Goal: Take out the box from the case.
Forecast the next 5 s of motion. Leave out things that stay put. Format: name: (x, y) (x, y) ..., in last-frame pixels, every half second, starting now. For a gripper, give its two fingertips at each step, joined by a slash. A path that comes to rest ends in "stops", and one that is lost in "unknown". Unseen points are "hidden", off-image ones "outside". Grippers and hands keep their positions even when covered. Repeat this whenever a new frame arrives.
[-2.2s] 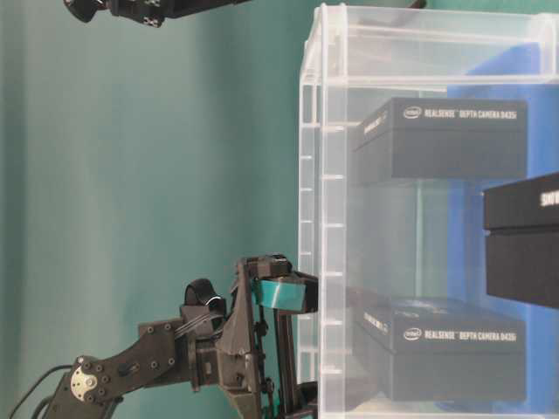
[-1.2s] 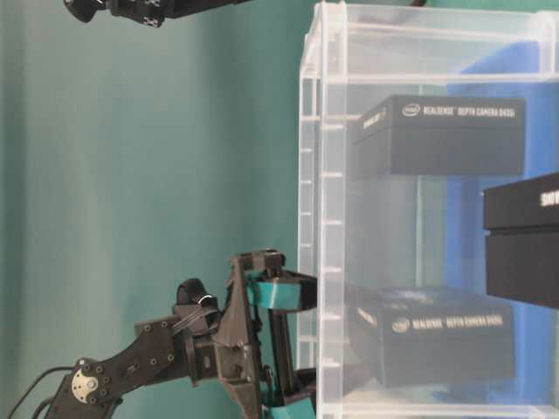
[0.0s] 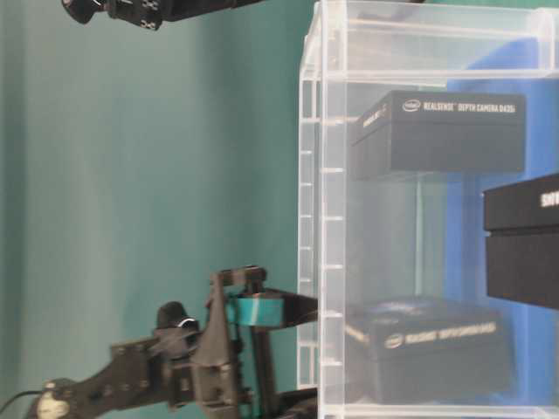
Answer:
black RealSense camera box: (423, 350) (293, 351) (207, 349) (186, 351) (186, 353) (186, 354) (185, 356) (178, 367) (161, 399) (166, 417) (214, 417)
robot's left gripper: (370, 380)/(362, 317) (244, 376)/(232, 313) (160, 373)/(145, 310) (148, 379)/(134, 314) (148, 380)/(134, 316) (148, 381)/(134, 316) (148, 381)/(134, 316) (142, 396)/(129, 327) outside/(102, 368) outside outside

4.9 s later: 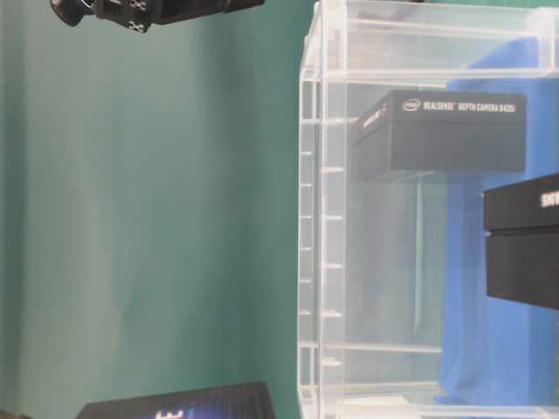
black RealSense camera box: (176, 417) (340, 417) hidden hidden hidden hidden hidden hidden hidden hidden hidden

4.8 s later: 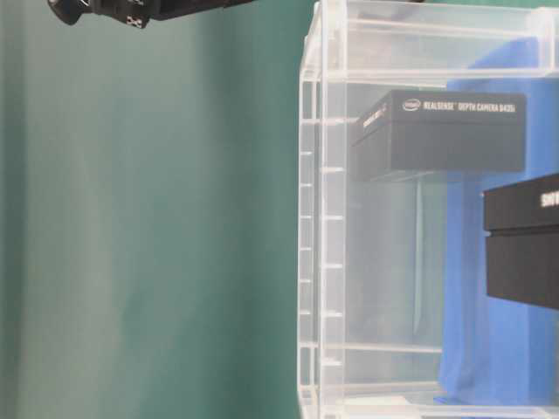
robot's right gripper: (260, 5)/outside (260, 3)/outside outside outside outside outside (262, 80)/outside (272, 180)/(294, 87) (271, 197)/(291, 102) (278, 196)/(296, 102) (277, 197)/(296, 102)

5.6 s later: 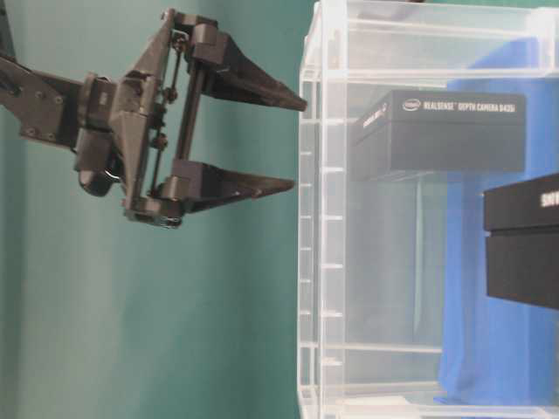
black RealSense camera box: (441, 134) (441, 134) (441, 134) (441, 137) (441, 136) (440, 134) (441, 133) (429, 127) (385, 118) (318, 115) (251, 118)
robot's right gripper: (283, 197)/(301, 102) (319, 193)/(332, 99) (344, 188)/(359, 95) (365, 198)/(382, 107) (371, 199)/(387, 108) (374, 191)/(387, 114) (374, 179)/(384, 111) (363, 172)/(370, 103) (322, 164)/(328, 94) (249, 158)/(258, 88) (183, 164)/(194, 93)

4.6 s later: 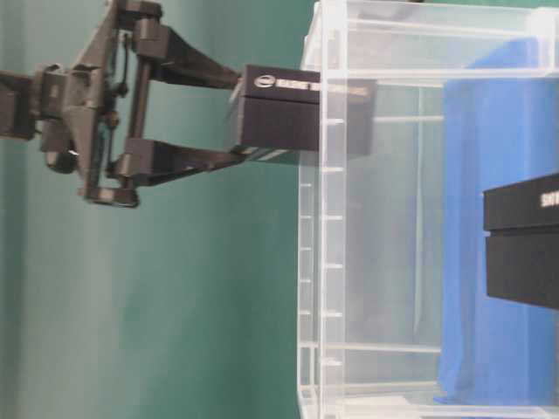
black RealSense camera box: (302, 115) (236, 119) (225, 116) (225, 116) (225, 116) (225, 115) (223, 110) (214, 81) (198, 53) (178, 24) (245, 11)
robot's right gripper: (235, 160)/(245, 90) (173, 162)/(184, 91) (164, 161)/(175, 89) (164, 161)/(175, 89) (164, 161)/(175, 89) (164, 161)/(175, 89) (164, 161)/(175, 90) (149, 150)/(159, 67) (115, 108)/outside (63, 58)/outside (72, 60)/outside

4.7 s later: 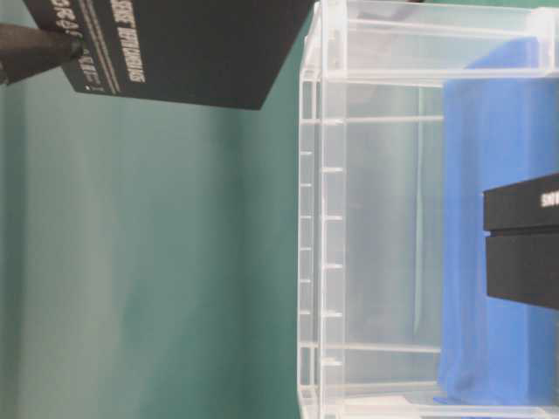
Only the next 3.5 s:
black RealSense camera box: (170, 13) (294, 10) (417, 6) (497, 5) (515, 8) (534, 10) (539, 13) (541, 17)
robot's right gripper: (70, 54)/outside (100, 53)/outside (350, 48)/outside (514, 32)/outside (528, 39)/outside (528, 39)/outside (518, 66)/outside (502, 75)/outside

